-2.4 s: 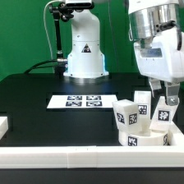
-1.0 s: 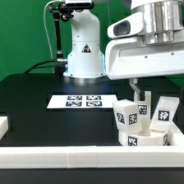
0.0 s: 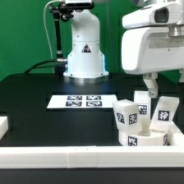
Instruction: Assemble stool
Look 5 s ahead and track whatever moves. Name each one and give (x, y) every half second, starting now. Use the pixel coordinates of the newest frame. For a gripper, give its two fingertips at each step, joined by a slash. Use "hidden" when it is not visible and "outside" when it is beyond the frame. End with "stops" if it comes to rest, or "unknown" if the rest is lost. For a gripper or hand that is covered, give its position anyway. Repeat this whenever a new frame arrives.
white round stool seat: (143, 137) (143, 137) (143, 137) (143, 137) (141, 137) (139, 137) (139, 137) (140, 137) (145, 140) stops
white tagged stool leg: (164, 115) (164, 115) (164, 115) (164, 115) (160, 116) (157, 116) (156, 117) (156, 117) (160, 117) stops
white tagged stool leg: (127, 117) (127, 117) (127, 117) (126, 117) (123, 116) (120, 116) (120, 116) (123, 116) (132, 120) (133, 121) (133, 121)
white tagged stool leg: (143, 109) (143, 109) (143, 109) (143, 109) (142, 110) (141, 110) (141, 110) (143, 110) (139, 111) stops
gripper: (158, 96)/(181, 91) (158, 104)/(165, 98) (164, 107)/(165, 100) (161, 105)/(162, 102) (156, 105)/(161, 102) (148, 105)/(160, 104) (147, 105)/(162, 104) (147, 105)/(165, 106) (154, 104)/(172, 106) (158, 104)/(173, 106) (161, 104)/(170, 107)

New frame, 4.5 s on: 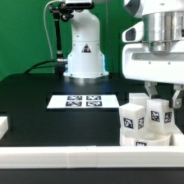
gripper: (158, 104)/(173, 106) (161, 104)/(170, 107) (164, 104)/(168, 107) (164, 102)/(171, 109) (163, 96)/(179, 100) (154, 96)/outside (152, 97)/outside (156, 97)/outside (160, 97)/(182, 93) (163, 100)/(172, 95) (164, 105)/(161, 99)

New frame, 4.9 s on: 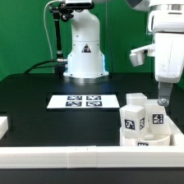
white round stool seat: (145, 140) (145, 140) (145, 141) (145, 141) (145, 142) (146, 142) (146, 142) (146, 142) (146, 141) (145, 138) (143, 135)
white tagged stool leg: (158, 118) (158, 118) (158, 119) (157, 119) (160, 120) (162, 119) (163, 119) (163, 120) (166, 119) (168, 119) (168, 118)
white tagged stool leg: (133, 122) (133, 122) (133, 122) (132, 123) (131, 123) (131, 123) (131, 123) (131, 123) (132, 121) (132, 117) (132, 112)
white tagged stool leg: (137, 111) (137, 111) (138, 111) (139, 112) (141, 113) (142, 113) (142, 113) (142, 113) (142, 112) (143, 111) (146, 108)
gripper: (165, 103)/(164, 98) (161, 108)/(155, 101) (158, 106)/(155, 103) (155, 106)/(158, 103) (154, 106)/(166, 105) (153, 104)/(170, 104) (154, 104)/(172, 105) (156, 103)/(174, 106) (162, 103)/(176, 105) (168, 102)/(177, 106) (173, 102)/(177, 106)

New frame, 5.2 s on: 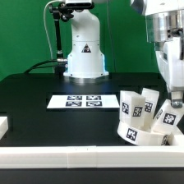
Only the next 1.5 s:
white round stool seat: (143, 133) (140, 132) (136, 136) (136, 136)
white tagged stool leg: (168, 118) (163, 117) (157, 116) (157, 116)
white tagged stool leg: (132, 110) (131, 111) (125, 119) (125, 119)
white tagged stool leg: (148, 106) (143, 104) (132, 109) (132, 109)
gripper: (174, 102)/(177, 106) (180, 101)/(179, 105) (181, 99)/(179, 107) outside

